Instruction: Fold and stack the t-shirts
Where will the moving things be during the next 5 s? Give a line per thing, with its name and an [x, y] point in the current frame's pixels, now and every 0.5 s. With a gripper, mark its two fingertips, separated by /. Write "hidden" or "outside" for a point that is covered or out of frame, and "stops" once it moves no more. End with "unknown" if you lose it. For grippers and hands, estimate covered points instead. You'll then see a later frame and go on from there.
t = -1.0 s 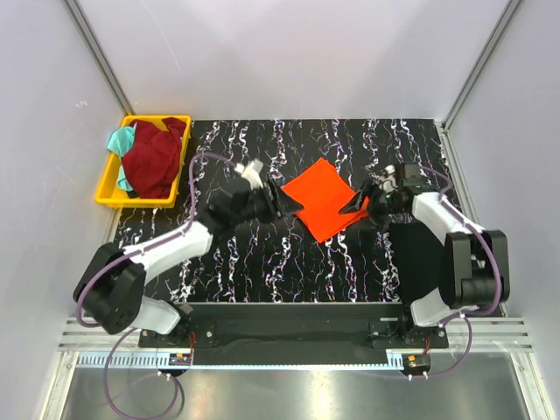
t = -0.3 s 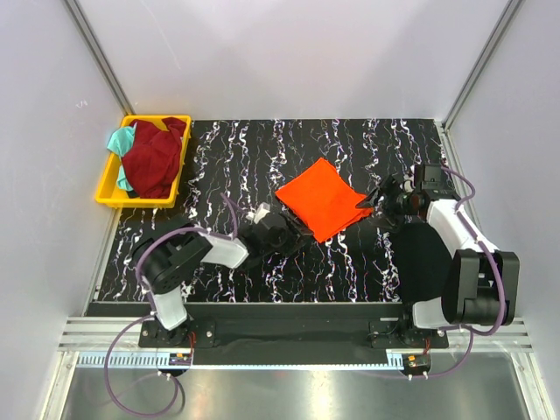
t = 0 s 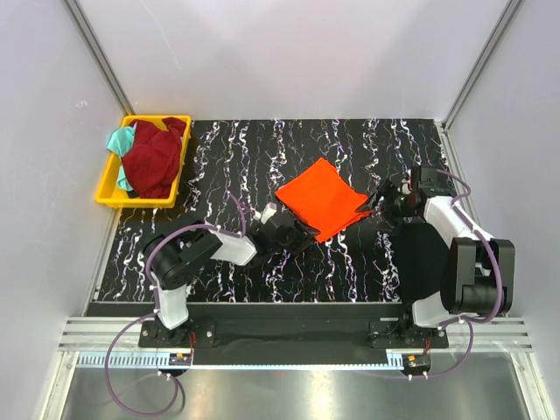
folded orange t-shirt: [323, 199] [323, 199] [324, 198] [325, 196] [328, 197] [333, 203] [362, 205] [398, 206] [414, 210] [422, 211] [428, 212]
robot's left gripper: [312, 241]/[319, 231] [317, 239]/[319, 235] [319, 236]/[319, 236] [324, 220]/[324, 220] [323, 216]/[323, 216] [310, 234]/[314, 227] [294, 251]/[302, 250] [287, 254]/[294, 254] [286, 255]/[292, 255] stops
robot's right gripper: [357, 210]/[373, 227] [355, 215]/[371, 232] [350, 213]/[363, 231] [347, 209]/[356, 229] [350, 204]/[355, 220] [359, 202]/[359, 202] [392, 188]/[392, 188] [421, 183]/[421, 183] [436, 185]/[436, 185] [447, 187]/[447, 187] [456, 187]/[456, 187]

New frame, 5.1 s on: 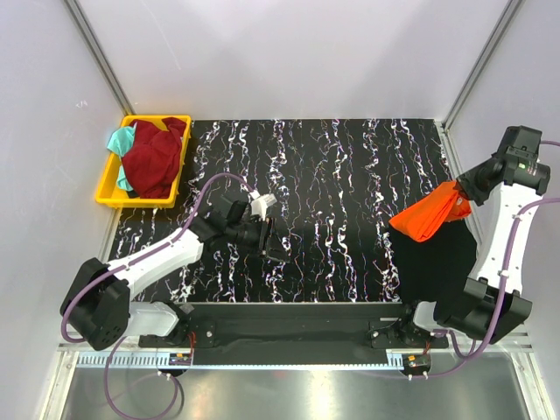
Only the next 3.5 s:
folded orange t-shirt: [430, 213] [431, 220] [429, 233] [429, 249] [433, 255] [437, 261] stops
robot's left gripper: [284, 259]/[290, 259] [284, 259]/[290, 259] [282, 263]/[288, 263] [281, 267]/[287, 267] [277, 270]/[283, 269] [268, 269]/[276, 270] [250, 270]/[257, 267] [252, 255]/[249, 254]
robot's right gripper: [458, 188]/[458, 188] [458, 198]/[458, 198] [459, 214]/[459, 214] [457, 239]/[462, 248] [449, 233]/[459, 249] [351, 221]/[363, 231] [339, 255]/[348, 271] [339, 253]/[341, 266]

